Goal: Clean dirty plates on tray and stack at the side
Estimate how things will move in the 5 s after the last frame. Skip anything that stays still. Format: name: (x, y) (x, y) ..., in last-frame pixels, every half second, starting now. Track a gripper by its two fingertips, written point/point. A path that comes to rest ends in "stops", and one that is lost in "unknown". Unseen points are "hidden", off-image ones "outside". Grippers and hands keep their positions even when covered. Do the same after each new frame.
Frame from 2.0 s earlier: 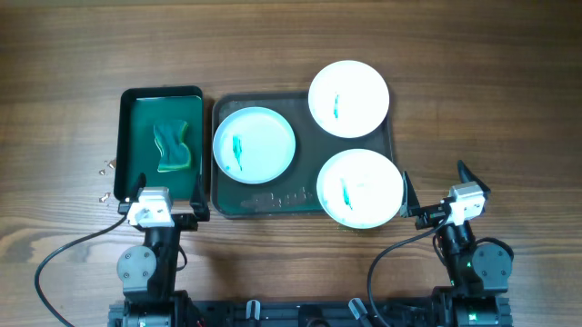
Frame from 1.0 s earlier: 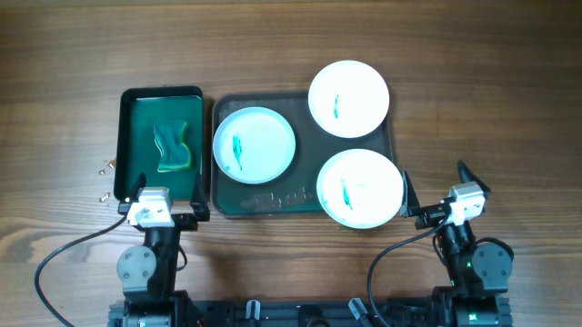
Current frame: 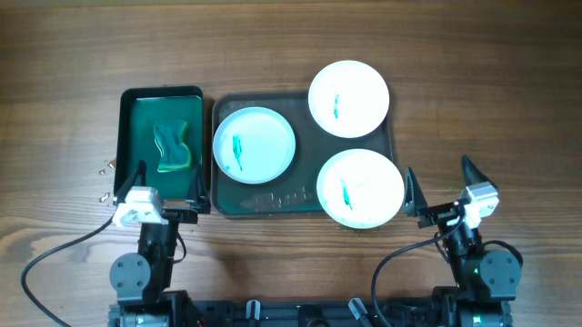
green sponge: (172, 145) (172, 145) (172, 145) (172, 145) (172, 145) (172, 145) (172, 145) (172, 145) (173, 148) (208, 142) (244, 142)
robot's left gripper: (145, 161)/(195, 162) (155, 161)/(204, 166) (133, 134)/(186, 130) (147, 117)/(194, 106) (139, 125)/(185, 108) (130, 131)/(174, 113) (138, 136)/(178, 120) (153, 149)/(178, 139) (175, 150)/(176, 150) (207, 119)/(207, 119) (240, 137)/(240, 137)
robot's right gripper: (410, 168)/(461, 157) (403, 160)/(452, 146) (387, 108)/(427, 102) (379, 116)/(416, 118) (319, 116)/(343, 120) (286, 134)/(299, 135) (293, 138)/(294, 138) (294, 139)/(294, 139) (294, 139)/(295, 139) (297, 140)/(297, 140) (298, 142)/(298, 142)

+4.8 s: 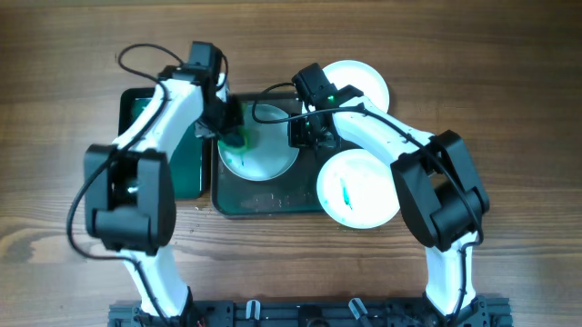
green sponge: (234, 136) (258, 152) (236, 156) (263, 134) (256, 134) (249, 134) (224, 115) (214, 108) stops
light blue plate: (258, 143) (261, 145) (257, 145) (257, 144) (256, 145) (255, 147) (255, 149) (282, 128) (293, 112) (294, 108) (295, 121)
robot's left gripper: (235, 133)/(235, 133) (261, 152)/(262, 152) (229, 157)/(229, 157) (260, 135)/(260, 135) (237, 149)/(237, 149) (253, 132)/(253, 132) (222, 105)/(222, 105) (212, 97)/(212, 97) stops
robot's right gripper: (297, 142)/(298, 142) (299, 142)/(299, 142) (296, 145)/(296, 145) (297, 145)/(297, 145) (295, 146)/(295, 146) (294, 147)/(294, 147) (294, 147)/(294, 147) (321, 122)/(321, 122) (328, 108)/(328, 107) (328, 98)/(328, 98) (339, 107)/(340, 107)

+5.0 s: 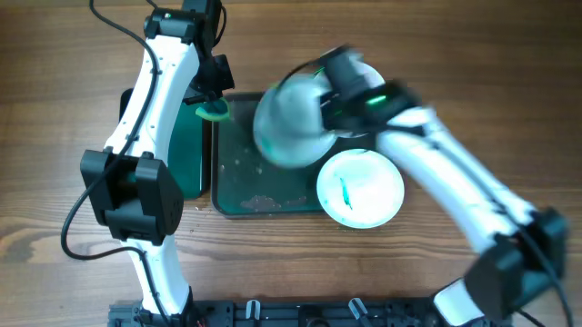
green sponge: (213, 108) (213, 108) (213, 108) (213, 108) (213, 108) (213, 108) (213, 108) (224, 116) (258, 154) (262, 157) (258, 151)
light blue plate: (295, 121) (427, 104) (450, 133) (445, 138) stops
white plate: (360, 188) (360, 188) (360, 188) (360, 188) (360, 188) (336, 175) (305, 159) (282, 153) (277, 152) stops
robot's left gripper: (212, 97)/(212, 97) (212, 97)/(212, 97) (212, 97)/(212, 97) (212, 97)/(212, 97) (212, 97)/(212, 97) (212, 97)/(212, 97) (212, 97)/(212, 97) (218, 101)/(218, 101) (266, 157)/(267, 157) (287, 158)/(287, 158) (252, 145)/(252, 145)
robot's right gripper: (339, 107)/(340, 107) (502, 129)/(502, 129) (479, 156)/(483, 160) (444, 161)/(456, 171) (398, 185)/(406, 187) (399, 191)/(400, 191) (354, 167)/(355, 167) (316, 160)/(316, 161) stops

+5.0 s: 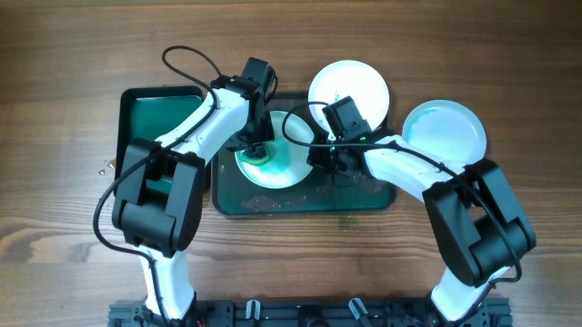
green sponge: (256, 151) (272, 147) (280, 144) (284, 147) (244, 141) (227, 122) stops
white plate: (276, 150) (275, 150) (274, 152) (274, 154) (277, 156) (290, 158) (296, 133) (301, 112) (304, 121) (310, 145) (369, 141)
robot's left gripper: (252, 144)/(252, 144) (291, 142)/(291, 142) (246, 152)/(246, 152) (289, 143)/(290, 143) (237, 134)/(237, 134) (228, 112)/(228, 112) stops
robot's right gripper: (313, 159)/(314, 159) (313, 159)/(313, 159) (312, 160)/(313, 160) (312, 160)/(312, 160) (315, 167)/(316, 167) (335, 157)/(335, 157) (356, 131)/(357, 131) (336, 112)/(336, 112) (333, 127)/(333, 127) (360, 128)/(360, 128) (486, 146)/(486, 146)

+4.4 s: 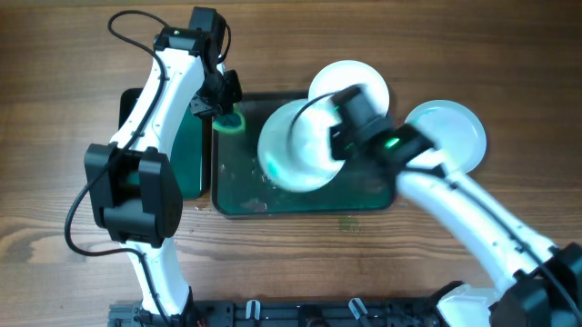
green sponge: (228, 120) (228, 120) (228, 120) (228, 120) (228, 120) (228, 120) (241, 124) (280, 152) (293, 143) (289, 141) (285, 139)
white plate: (302, 145) (361, 142) (420, 139) (444, 137) stops
white plate: (348, 99) (348, 99) (348, 99) (348, 99) (348, 97) (327, 114) (297, 141) stops
robot's left gripper: (228, 111)/(229, 111) (228, 111)/(229, 111) (228, 111)/(228, 111) (228, 111)/(229, 111) (228, 111)/(229, 111) (228, 111)/(229, 111) (244, 114)/(244, 114) (281, 143)/(281, 143) (299, 133)/(299, 133) (272, 138)/(272, 138) (299, 138)/(299, 138)
robot's right gripper: (349, 133)/(349, 133) (479, 141)/(479, 141) (475, 150)/(491, 163) (405, 77)/(428, 83) (384, 95)/(388, 96) (375, 113)/(376, 113) (335, 146)/(335, 146) (333, 146)/(334, 146) stops

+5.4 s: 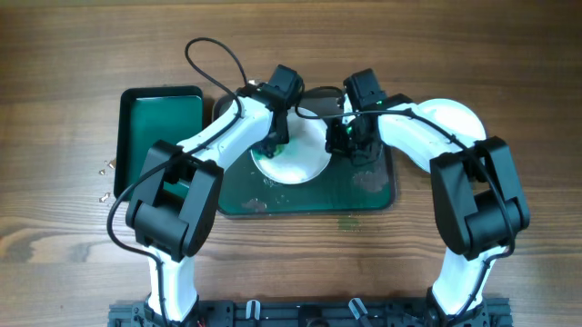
green sponge: (271, 145) (288, 160) (258, 144) (244, 134) (244, 133) (244, 133) (244, 133) (242, 132) (236, 127) (230, 122) (182, 141)
white plate: (291, 146) (291, 148) (291, 148) (311, 140) (334, 125) (344, 116) (342, 120) (341, 134) (393, 135) (445, 136) (445, 136)
robot's left gripper: (260, 140)/(261, 140) (305, 147)/(305, 147) (258, 133)/(258, 133) (241, 125)/(241, 125) (243, 122)/(244, 122) (243, 122)/(244, 122) (243, 122)/(244, 122) (243, 122)/(244, 122) (244, 122)/(244, 122) (230, 111)/(230, 111) (183, 131)/(183, 131)
robot's right gripper: (329, 150)/(330, 150) (329, 152)/(329, 152) (328, 153)/(329, 153) (344, 149)/(344, 149) (381, 124)/(382, 124) (373, 117)/(373, 117) (365, 131)/(365, 131) (406, 120)/(406, 120) (493, 153)/(493, 153) (454, 146)/(481, 170) (430, 121)/(462, 139)

